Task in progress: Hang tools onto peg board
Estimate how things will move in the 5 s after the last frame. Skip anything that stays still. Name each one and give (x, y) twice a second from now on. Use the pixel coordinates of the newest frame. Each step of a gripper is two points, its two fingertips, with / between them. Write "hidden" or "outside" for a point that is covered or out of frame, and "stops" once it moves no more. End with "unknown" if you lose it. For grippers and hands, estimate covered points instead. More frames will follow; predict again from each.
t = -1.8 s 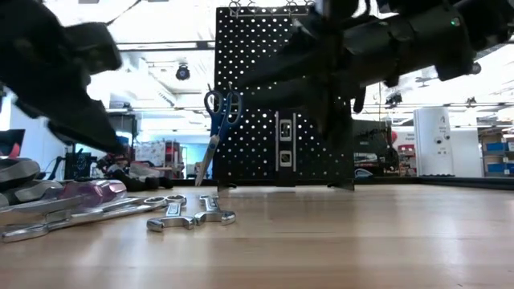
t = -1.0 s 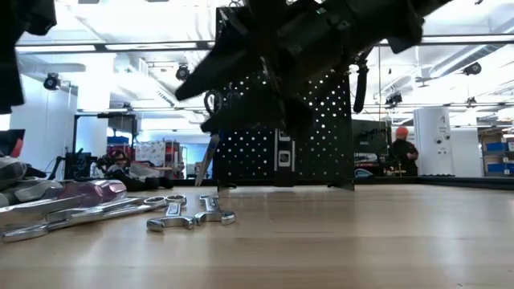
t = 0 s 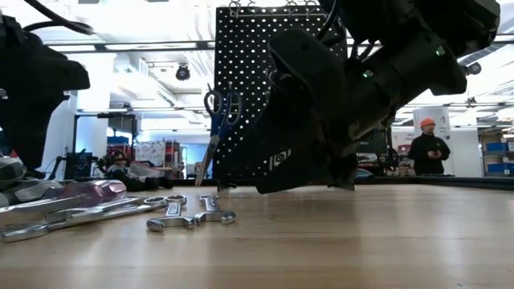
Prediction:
small gray and black nut driver: (6, 171) (36, 139) (66, 106) (94, 72) (116, 33) (137, 7) (162, 31) (193, 74) (229, 87) (264, 99) (277, 101)
robot's left gripper: outside/(32, 166) outside/(30, 183) (55, 162)/(69, 161) (170, 24)/(179, 16) outside outside outside outside (113, 49)/(127, 38) (105, 90)/(116, 80) (105, 91)/(116, 81)
robot's right gripper: (234, 160)/(259, 185) (234, 159)/(259, 184) (234, 159)/(260, 184) (197, 30)/(215, 88) outside/(201, 18) outside outside (189, 32)/(193, 40) (252, 73)/(256, 79) (273, 82)/(276, 88) (271, 82)/(273, 87)

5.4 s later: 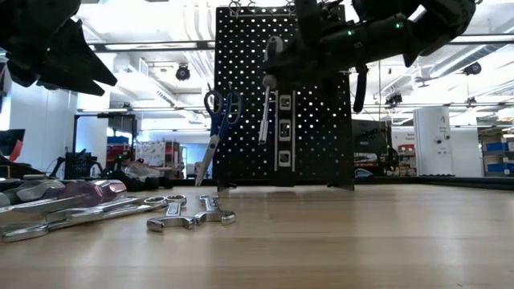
small gray and black nut driver: (268, 87) (273, 97) (286, 92) (293, 93) (293, 103) (292, 114) (288, 120) (291, 123) (283, 124) stops
robot's left gripper: (104, 92)/(115, 82) (101, 96)/(111, 87) (98, 98)/(107, 89) (102, 95)/(111, 84) (102, 95)/(111, 84) (102, 94)/(112, 83) (99, 99)/(108, 87) (101, 96)/(110, 85) (103, 94)/(112, 82) (100, 97)/(109, 85) (71, 137)/(75, 131)
robot's right gripper: (264, 70)/(266, 75) (266, 80)/(268, 85) (288, 78)/(289, 83) (284, 80)/(285, 85) (283, 87)/(284, 93) (282, 99)/(283, 105) (282, 88)/(290, 109) (301, 89)/(309, 98) (284, 97)/(284, 98) (285, 100)/(285, 100) (275, 82)/(279, 86)

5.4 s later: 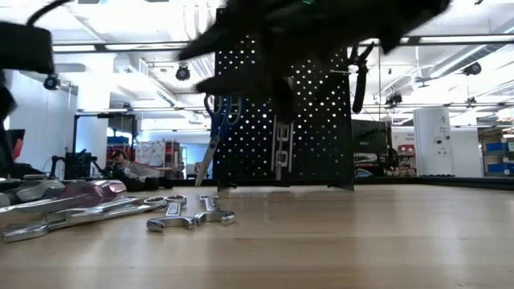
large gray and black nut driver: (21, 193) (21, 193) (21, 193) (16, 193) (39, 166) (80, 128) (155, 69) (214, 24) (225, 23) (231, 40) (284, 39)
red and clear handled screwdriver: (64, 201) (64, 201) (64, 201) (66, 201) (75, 199) (80, 197) stops
robot's left gripper: (6, 169)/outside (19, 164)/(22, 156) (9, 190)/(45, 179) (13, 215)/(47, 216) (78, 199)/(91, 199) (153, 108)/(163, 102) (222, 54)/(231, 45) outside outside outside (268, 2)/outside
robot's right gripper: (183, 58)/(198, 85) (121, 115)/(157, 135) (185, 97)/(217, 111) (214, 131)/(247, 137) (226, 141)/(251, 144) (264, 120)/(280, 124) (285, 51)/(286, 76) (257, 56)/(259, 84) outside/(250, 27) (228, 7)/(229, 18) outside/(263, 10)

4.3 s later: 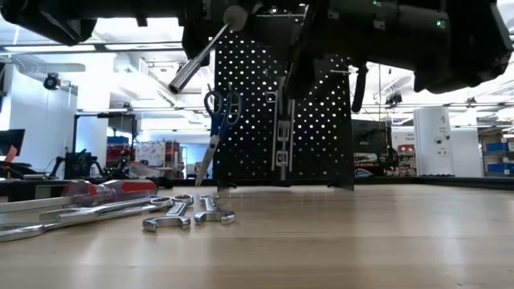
large gray and black nut driver: (225, 29) (239, 56) (293, 27) (291, 28) (279, 41) (278, 62) (279, 85) (271, 79) (277, 94) (283, 104) (284, 98)
robot's left gripper: outside (267, 12)/outside outside outside outside (281, 28)/(285, 13) (281, 28)/(285, 14) (278, 26)/(284, 5) (239, 60)/(249, 22) (217, 92)/(225, 62) (218, 90)/(225, 61)
robot's right gripper: outside/(231, 17) (236, 20)/(236, 30) outside outside outside (263, 56)/(272, 85) (268, 61)/(273, 77) (266, 57)/(267, 62) (275, 73)/(276, 76) (280, 84)/(281, 87) (283, 90)/(284, 93)

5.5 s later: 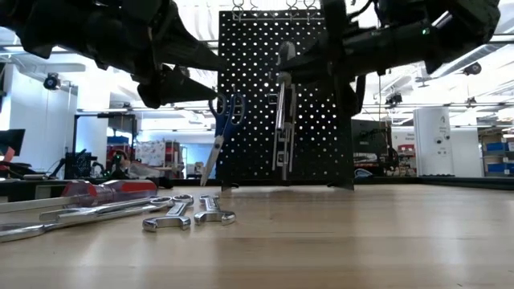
large gray and black nut driver: (284, 88) (317, 81) (294, 81) (283, 92) (282, 92) (280, 92) (280, 101) (280, 107) (278, 93) (283, 101) (288, 111)
robot's left gripper: (216, 94)/(223, 67) (202, 109)/(207, 81) (198, 108)/(201, 81) (189, 121)/(191, 95) (189, 119)/(192, 95) (190, 118)/(192, 95) (190, 118)/(192, 95) (202, 95)/(205, 67) stops
robot's right gripper: (281, 74)/(282, 77) (311, 66)/(311, 70) (284, 64)/(284, 67) (282, 80)/(283, 84) (282, 83)/(283, 86) (279, 86)/(280, 89) (278, 91)/(279, 94) (278, 95)/(279, 99) (277, 82)/(278, 85) (280, 89)/(281, 92) (286, 102)/(290, 112)

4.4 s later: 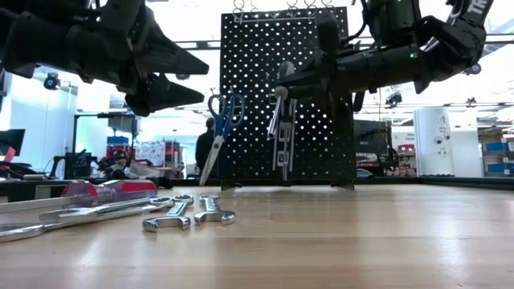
small gray and black nut driver: (288, 128) (294, 128) (296, 128) (303, 128) (302, 128) (301, 128) (299, 128) (300, 128) (303, 128) (298, 128) (303, 128)
large gray and black nut driver: (281, 99) (287, 109) (293, 118) (301, 125) (295, 126) (301, 126) (308, 125) (306, 126) (297, 126) (306, 126) (297, 126)
red and clear handled screwdriver: (80, 197) (80, 197) (80, 197) (80, 197) (80, 197) (80, 197) (80, 197) (80, 197) (80, 197) (68, 199) (68, 199)
robot's left gripper: (203, 96)/(207, 70) (203, 97)/(207, 71) (202, 97)/(205, 71) (200, 97)/(203, 70) (190, 107)/(196, 85) (195, 110)/(206, 88) (185, 85)/(195, 65) (169, 94)/(182, 81) (133, 185)/(153, 164) (40, 146)/(50, 145) outside
robot's right gripper: (279, 88)/(280, 91) (286, 102)/(289, 111) (293, 107)/(297, 114) (296, 110)/(303, 122) (307, 97)/(311, 102) (351, 52)/(354, 58) (383, 33)/(384, 35) (396, 17)/(396, 17) (367, 60)/(367, 61) (357, 90)/(357, 90) (349, 80)/(349, 81)

